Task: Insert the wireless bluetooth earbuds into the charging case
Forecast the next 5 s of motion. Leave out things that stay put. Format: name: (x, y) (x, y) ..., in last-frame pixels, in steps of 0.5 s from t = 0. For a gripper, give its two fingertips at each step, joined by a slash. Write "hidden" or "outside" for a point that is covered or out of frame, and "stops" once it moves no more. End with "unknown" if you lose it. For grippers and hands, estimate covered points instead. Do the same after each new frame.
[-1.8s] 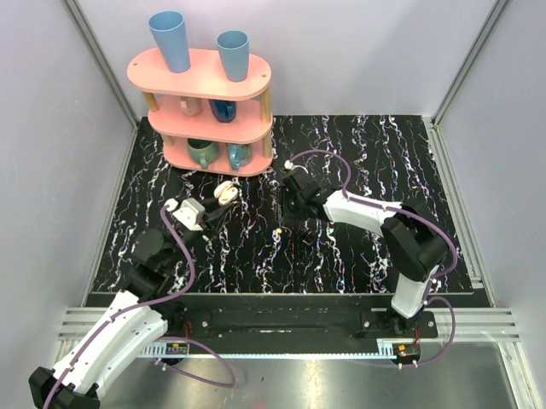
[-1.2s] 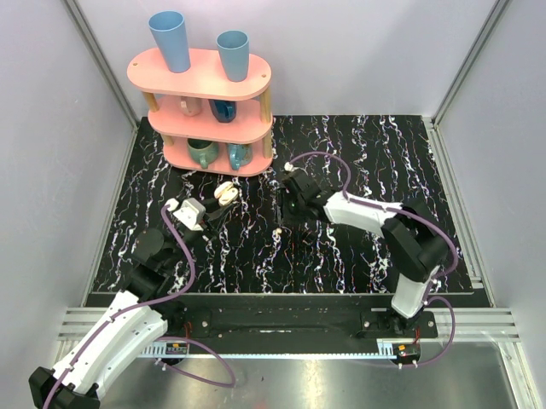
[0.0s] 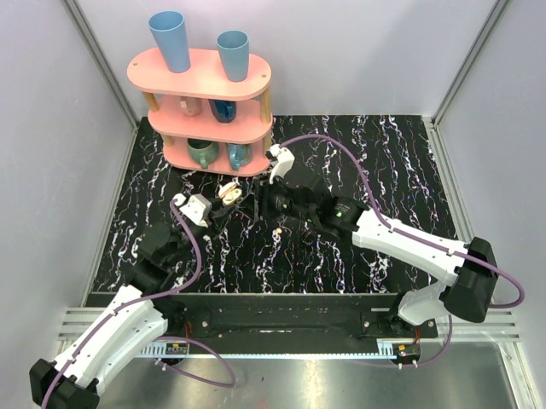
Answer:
right gripper: (241, 203)/(244, 207) (234, 199)/(236, 203) (225, 197)/(228, 201) (223, 196)/(225, 200) (221, 195)/(224, 199) stops

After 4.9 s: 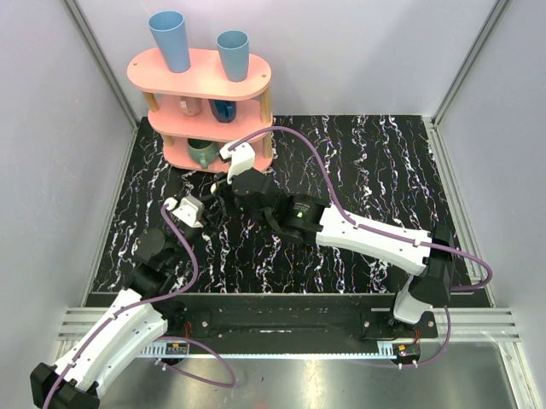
right gripper: (218, 194)/(221, 199) (218, 193)/(221, 197) (219, 193)/(222, 197) (221, 190)/(225, 195) (226, 187)/(231, 194) (246, 195)/(251, 203) (281, 220)/(286, 231) (278, 239)/(281, 249) (277, 242)/(280, 250) stops

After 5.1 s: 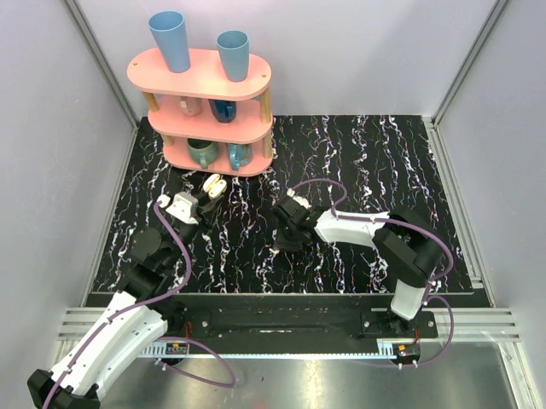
white earbud: (274, 251) (274, 251) (274, 251) hidden (286, 244) (298, 259) (299, 258) (299, 258) hidden hidden hidden
right gripper: (275, 245)/(278, 251) (274, 246)/(277, 251) (275, 244)/(278, 247) (277, 230)/(280, 233) (282, 238)/(288, 240) (285, 251)/(295, 250) (278, 233)/(287, 238) (292, 249)/(301, 252) (293, 261)/(302, 262) (289, 263)/(297, 263) (276, 254)/(285, 255)

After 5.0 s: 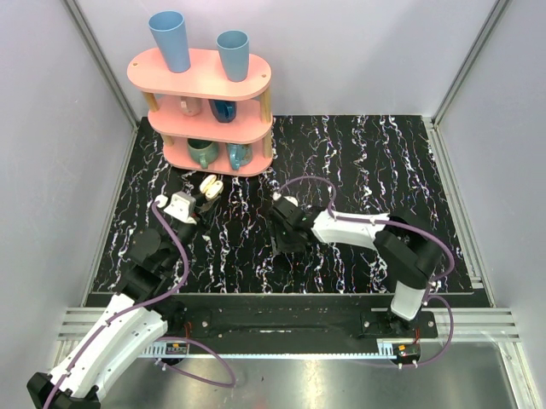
white charging case: (211, 187) (212, 186) (212, 186) (212, 186) (212, 186) (212, 186) (212, 186) (224, 191) (233, 194) (238, 195) (239, 195)
white earbud: hidden (289, 248) (289, 248) hidden hidden hidden (288, 248) hidden hidden hidden (259, 186)
left gripper: (205, 193)/(218, 196) (206, 192)/(219, 195) (206, 192)/(220, 195) (206, 192)/(220, 195) (206, 192)/(220, 195) (206, 192)/(220, 195) (206, 192)/(220, 195) (217, 196)/(230, 201) (226, 198)/(238, 204) (231, 199)/(242, 205) (232, 199)/(243, 205)
right gripper: (275, 253)/(284, 254) (278, 238)/(288, 241) (290, 248)/(295, 254) (287, 247)/(292, 252) (287, 247)/(291, 252) (287, 247)/(291, 252) (287, 247)/(291, 251) (285, 223)/(288, 226) (284, 199)/(287, 202) (274, 188)/(277, 191) (260, 185)/(263, 189)

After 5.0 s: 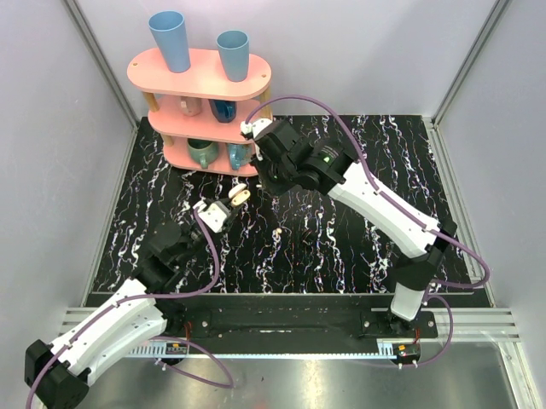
white charging case: (239, 195) (240, 194) (240, 195) (240, 194) (234, 193) (228, 192) stops
white earbud: (259, 186) hidden hidden (282, 217) (292, 204) stops
left gripper: (232, 199)/(243, 205) (233, 199)/(244, 205) (233, 199)/(244, 205) (233, 199)/(244, 205) (229, 197)/(240, 202) (222, 197)/(234, 202) stops
right gripper: (260, 185)/(264, 188) (253, 191)/(257, 194) (248, 194)/(251, 197) (248, 194)/(253, 198) (291, 185)/(299, 188) (296, 184)/(305, 189) (294, 190)/(303, 194) (293, 196)/(301, 199) (292, 198)/(299, 201) stops

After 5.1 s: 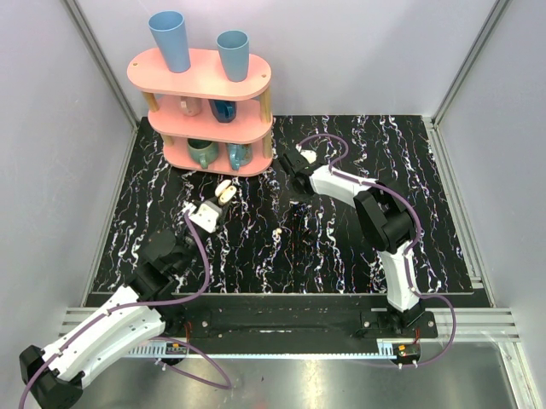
white charging case: (225, 192) (230, 193) (244, 194) (244, 194) hidden (249, 193) stops
left gripper: (219, 197)/(231, 202) (224, 198)/(236, 203) (238, 197)/(246, 204) stops
right gripper: (293, 200)/(297, 202) (297, 187)/(301, 188) (283, 166)/(286, 170) (254, 191)/(256, 194) (249, 197)/(252, 200) stops

